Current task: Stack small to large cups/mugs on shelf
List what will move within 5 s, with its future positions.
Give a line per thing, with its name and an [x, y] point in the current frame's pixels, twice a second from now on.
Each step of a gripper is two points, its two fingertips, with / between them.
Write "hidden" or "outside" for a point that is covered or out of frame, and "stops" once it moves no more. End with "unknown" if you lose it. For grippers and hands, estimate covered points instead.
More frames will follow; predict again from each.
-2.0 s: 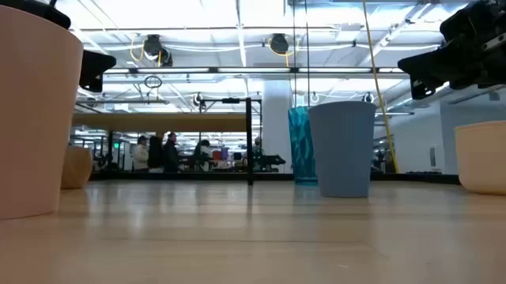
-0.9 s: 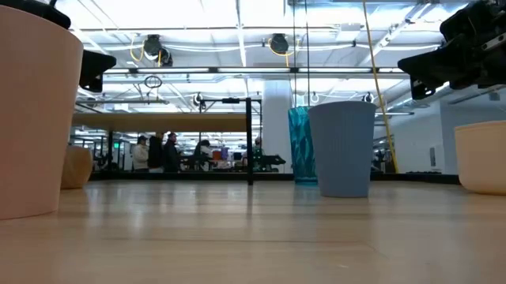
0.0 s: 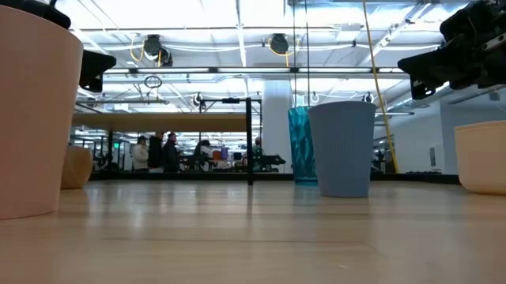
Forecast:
robot's left gripper: [114, 62]/[114, 61] [114, 62]/[114, 61] [114, 62]/[114, 61] [114, 62]/[114, 61] [114, 62]/[114, 61] [114, 62]/[114, 61] [114, 62]/[114, 62] [114, 62]/[114, 61] [115, 41]/[114, 40] [118, 34]/[118, 33] outside
robot's right gripper: [402, 78]/[402, 78] [402, 78]/[402, 78] [400, 64]/[400, 64] [396, 43]/[396, 43] outside outside outside stops

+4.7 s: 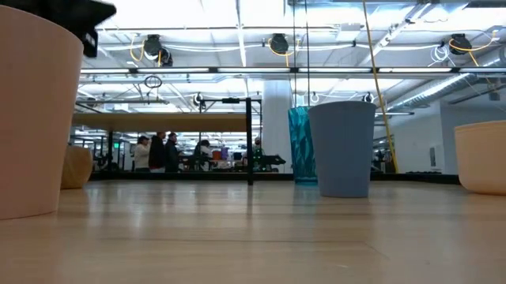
robot's left gripper: [116, 7]/[116, 7] outside outside outside outside outside outside outside [221, 6]/[221, 6] [252, 16]/[252, 16] [260, 23]/[260, 22]
robot's right gripper: outside outside outside outside outside [339, 18]/[337, 21] [332, 31]/[328, 35] [340, 46]/[330, 48] [330, 71]/[322, 71] [326, 98]/[321, 97] [321, 100]/[316, 100]

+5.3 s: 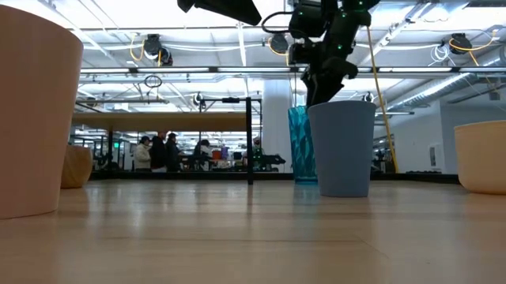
teal translucent faceted cup: [308, 144] [310, 129] [306, 91] [292, 19] [278, 0] [283, 0] [291, 0] [294, 0] [296, 1] [300, 3] [303, 4]
robot's left gripper: [260, 23]/[260, 23] [260, 22]/[260, 22] [266, 16]/[266, 15] [266, 16]/[266, 16] [265, 17]/[266, 16] [266, 16]/[267, 16] [266, 16]/[267, 15] [266, 9]/[269, 8] outside outside outside
robot's right gripper: [317, 109]/[313, 108] [316, 113]/[316, 113] [325, 61]/[325, 61] outside outside outside outside outside outside outside outside

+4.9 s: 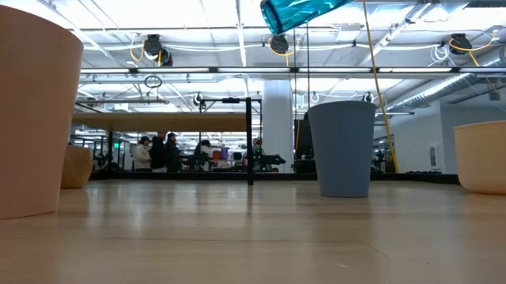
teal translucent faceted cup: [305, 6] [294, 0] [283, 0] [278, 0] [275, 0] hidden hidden hidden hidden hidden hidden
robot's left gripper: outside outside outside outside [274, 3]/outside outside outside outside outside outside outside

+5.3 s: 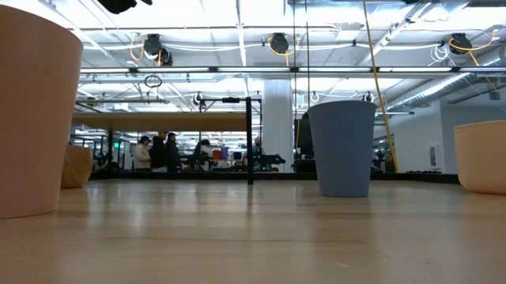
teal translucent faceted cup: hidden hidden hidden hidden hidden [288, 11] [285, 14] [288, 10] [291, 3] [283, 0] [262, 1]
robot's right gripper: outside outside outside outside outside outside/[276, 12] outside/[275, 15] outside/[275, 13] outside/[278, 11] outside/[300, 10] [333, 10]/[323, 32]

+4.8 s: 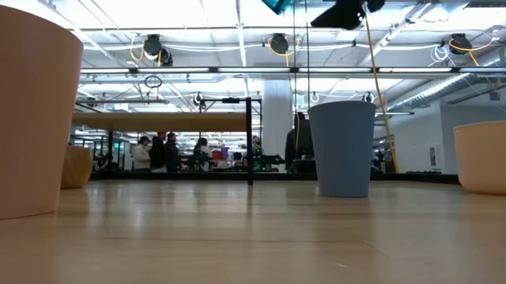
teal translucent faceted cup: [273, 0] [246, 2] [234, 21] [232, 57] [230, 72] [223, 82] [214, 87] stops
robot's left gripper: outside outside outside [229, 39]/[229, 39] [227, 51]/[226, 51] [215, 67]/[215, 67] [211, 70]/[210, 70] [212, 75]/[211, 75] [208, 70]/[208, 70] stops
robot's right gripper: [326, 3]/[317, 25] [338, 16]/[324, 36] [337, 18]/[324, 34] [338, 15]/[325, 33] [338, 14]/[325, 33] [338, 16]/[325, 32] [338, 17]/[325, 31] [337, 12]/[324, 27] stops

